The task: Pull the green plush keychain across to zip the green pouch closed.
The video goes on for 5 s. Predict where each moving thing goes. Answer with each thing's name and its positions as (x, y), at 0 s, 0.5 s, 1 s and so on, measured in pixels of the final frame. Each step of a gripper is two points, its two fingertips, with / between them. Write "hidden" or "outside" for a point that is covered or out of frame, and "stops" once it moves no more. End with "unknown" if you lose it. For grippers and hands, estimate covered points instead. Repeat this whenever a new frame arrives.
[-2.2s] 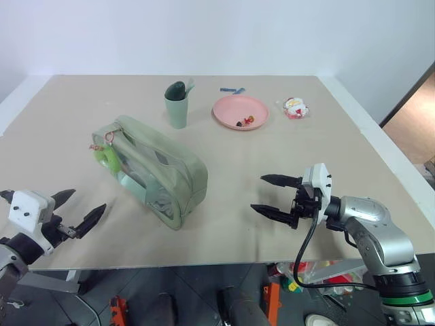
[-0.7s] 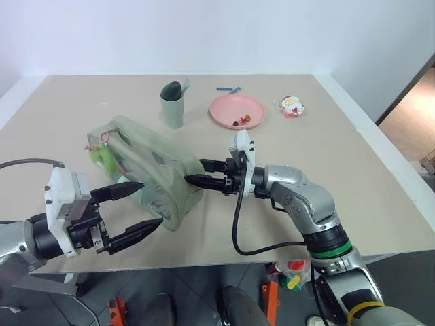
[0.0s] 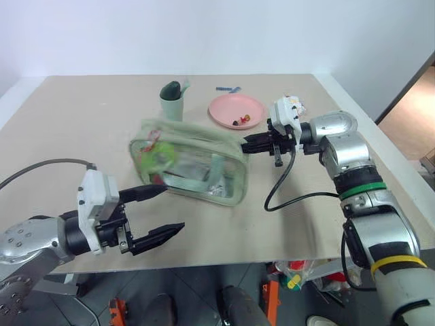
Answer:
green zippered pouch: (190, 162) (192, 162) (192, 162) (194, 163) (200, 164) (210, 163) stops
green plush keychain: (158, 156) (162, 159) (159, 161) (161, 164) (168, 170) (186, 171) (187, 168) (192, 169) (200, 147) (212, 139) (220, 137)
left gripper: (168, 187)/(185, 223) (178, 190)/(192, 227) (185, 191)/(196, 230) (186, 190)/(196, 227) (181, 186)/(194, 220) (167, 166)/(187, 196) (160, 161)/(182, 186) (176, 172)/(186, 180) (184, 152)/(190, 156) (199, 143)/(206, 153) (206, 140)/(215, 162)
right gripper: (243, 139)/(240, 147) (248, 142)/(240, 158) (249, 141)/(235, 167) (248, 151)/(237, 170) (253, 156)/(248, 163) (265, 153)/(260, 160) (264, 156)/(259, 163) stops

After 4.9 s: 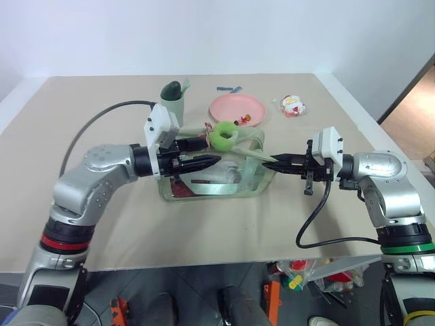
green zippered pouch: (213, 164) (211, 164) (211, 164) (212, 164) (216, 165) (220, 166) (223, 165) (227, 162) (230, 156) (230, 158) (225, 160)
green plush keychain: (222, 137) (216, 139) (216, 139) (218, 139) (221, 141) (224, 141) (225, 139) (253, 137) (304, 153) (294, 168) (283, 183)
left gripper: (213, 141)/(221, 158) (175, 142)/(192, 172) (157, 150)/(172, 167) (166, 157)/(171, 161) (170, 157)/(174, 160) (174, 156)/(178, 159) (176, 155)/(180, 159) (179, 152)/(183, 154) (179, 143)/(184, 146) (180, 142)/(184, 145) (170, 136)/(185, 148)
right gripper: (267, 157)/(262, 164) (266, 157)/(261, 163) (266, 156)/(261, 163) (260, 144)/(256, 161) (238, 123)/(232, 158) (216, 123)/(210, 156) (217, 133)/(212, 148) (245, 134)/(240, 142) (296, 148)/(294, 153) (287, 168)/(284, 174) (292, 149)/(281, 168)

